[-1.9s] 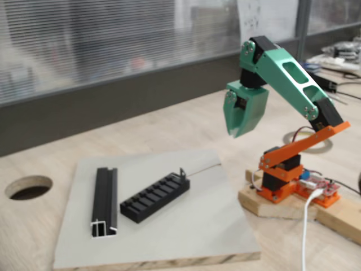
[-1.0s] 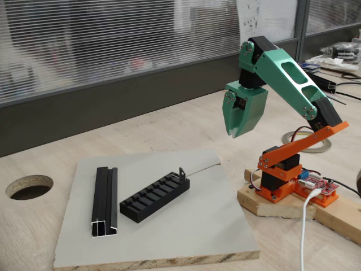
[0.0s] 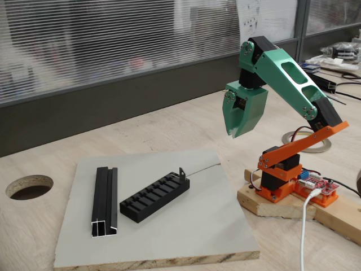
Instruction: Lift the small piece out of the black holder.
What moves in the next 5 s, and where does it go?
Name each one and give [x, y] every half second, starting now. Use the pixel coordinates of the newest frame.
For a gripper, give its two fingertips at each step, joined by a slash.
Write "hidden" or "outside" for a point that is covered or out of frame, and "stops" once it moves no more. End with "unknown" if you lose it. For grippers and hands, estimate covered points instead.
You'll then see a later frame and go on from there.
gripper: [247, 137]/[245, 136] [247, 137]/[245, 136] [247, 137]/[245, 136] [247, 137]/[245, 136] [246, 138]/[245, 136] [236, 144]/[236, 142] [227, 160]/[228, 159] [187, 160]/[188, 159] [187, 160]/[189, 159] [205, 164]/[207, 163] [205, 171]/[206, 170]

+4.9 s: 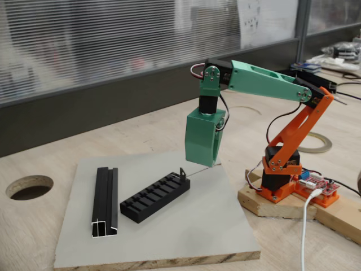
gripper: [204, 169]/[206, 168] [205, 171]/[206, 170] [210, 175]/[217, 170] [209, 175]/[219, 168] [188, 180]/[201, 174] [189, 181]/[202, 175] [189, 182]/[204, 176] [196, 183]/[211, 177] [196, 183]/[211, 177] [188, 182]/[204, 177] [186, 184]/[202, 179]

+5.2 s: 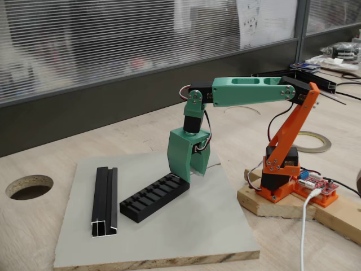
small metal bracket: [180, 176] hidden hidden hidden hidden hidden hidden hidden [171, 178] [167, 155] [166, 134]
black slotted holder: [155, 197] [155, 197] [154, 197] [153, 198] [153, 198] [152, 198] [151, 201] [150, 203] stops
gripper: [186, 184]/[202, 179] [188, 187]/[203, 182] [187, 192]/[202, 186] [187, 193]/[202, 187] [187, 193]/[202, 187] [188, 191]/[203, 185] [188, 191]/[201, 186] [188, 189]/[191, 188] [188, 188]/[190, 188] [181, 170]/[183, 169] [179, 145]/[181, 146]

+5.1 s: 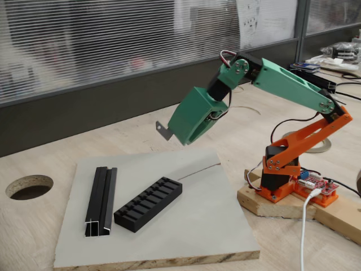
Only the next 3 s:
small metal bracket: [166, 130] [164, 113] [162, 104] [162, 99] [161, 95] stops
gripper: [178, 143]/[180, 144] [172, 123]/[174, 124] [172, 123]/[174, 124] [170, 112]/[172, 113] stops

